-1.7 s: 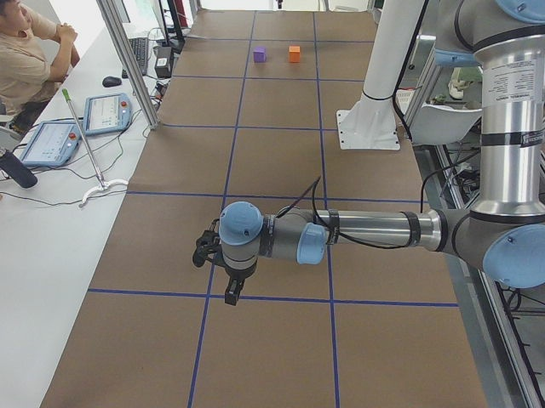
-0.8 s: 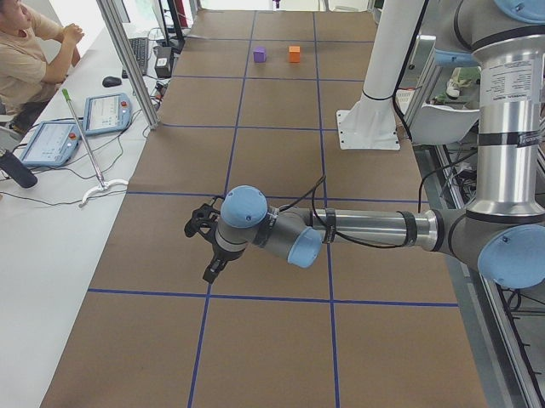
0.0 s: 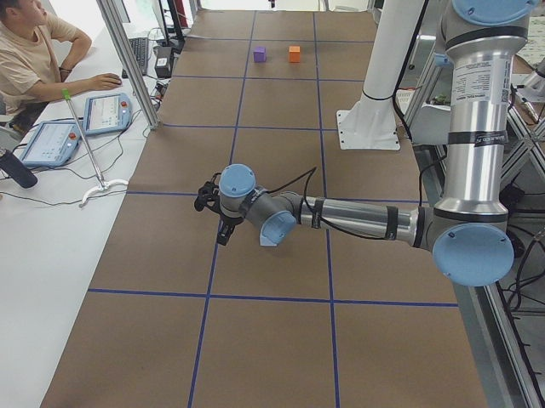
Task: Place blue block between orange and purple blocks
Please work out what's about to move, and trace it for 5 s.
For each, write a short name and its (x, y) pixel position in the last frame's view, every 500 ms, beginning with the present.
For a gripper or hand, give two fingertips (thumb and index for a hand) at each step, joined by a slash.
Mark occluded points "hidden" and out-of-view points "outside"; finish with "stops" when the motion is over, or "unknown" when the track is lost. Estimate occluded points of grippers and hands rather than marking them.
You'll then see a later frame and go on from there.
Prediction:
light blue block: (268, 236) (268, 236) (268, 236) (268, 236) (268, 233) (264, 203) (260, 156) (258, 133) (258, 124) stops
robot's left gripper: (225, 240)/(237, 217) (243, 233)/(251, 211) (259, 240)/(264, 218) (265, 248)/(270, 227) (266, 243)/(269, 230) (252, 215)/(256, 204) (251, 160)/(253, 151) (262, 123)/(263, 115) (260, 120)/(261, 113) (257, 125)/(258, 116) (258, 115)/(259, 102)

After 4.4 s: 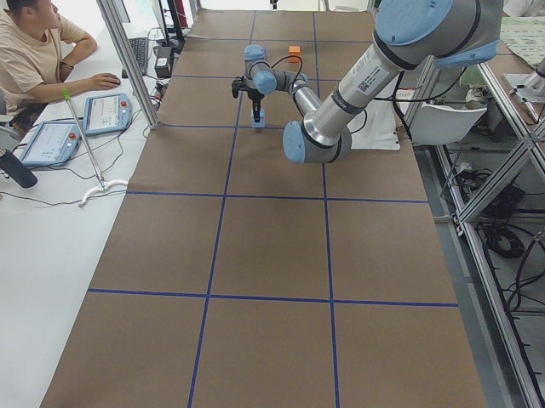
robot's left gripper: (257, 124)/(257, 116) (259, 118)/(260, 105) (248, 131)/(253, 118) (219, 189)/(233, 172) (197, 255)/(214, 232) (208, 299)/(227, 270) (223, 315)/(239, 285) stops
robot's right gripper: (275, 11)/(272, 6) (273, 10)/(269, 5) (260, 5)/outside (245, 5)/outside (243, 30)/(238, 23) (248, 43)/(242, 36) (261, 68)/(255, 63) (265, 94)/(261, 84) (258, 117)/(255, 105) (258, 124)/(255, 112) (257, 124)/(255, 117)

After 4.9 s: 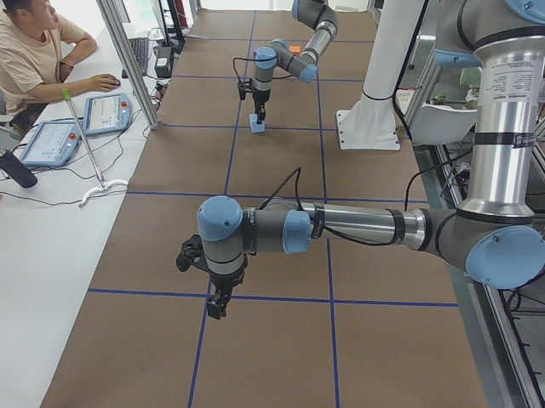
light blue block: (257, 123) (258, 99) (258, 74) (261, 55) (266, 50) (271, 44) (273, 47) (275, 49) stops
person's mouse hand: (111, 78)/(120, 82) (111, 78)/(120, 82) (111, 78)/(120, 82) (111, 78)/(120, 82) (111, 78)/(120, 82) (111, 78)/(120, 82) (111, 78)/(120, 82) (111, 78)/(120, 82) (111, 78)/(120, 82) (111, 78)/(120, 82) (101, 73)/(110, 74)
robot's left gripper: (222, 314)/(238, 284) (222, 313)/(238, 283) (221, 309)/(238, 279) (219, 306)/(236, 277) (218, 305)/(235, 276) (217, 304)/(234, 275) (215, 303)/(233, 274) (215, 303)/(233, 274) (225, 303)/(241, 273) (232, 307)/(247, 277) (233, 308)/(249, 277)
robot's right gripper: (258, 125)/(256, 116) (249, 113)/(248, 106) (249, 76)/(248, 70) (263, 53)/(262, 47) (272, 44)/(271, 39) (272, 46)/(271, 39) (273, 49)/(272, 42) (271, 47)/(271, 38) (269, 15)/(267, 7) (281, 3)/outside (283, 3)/outside

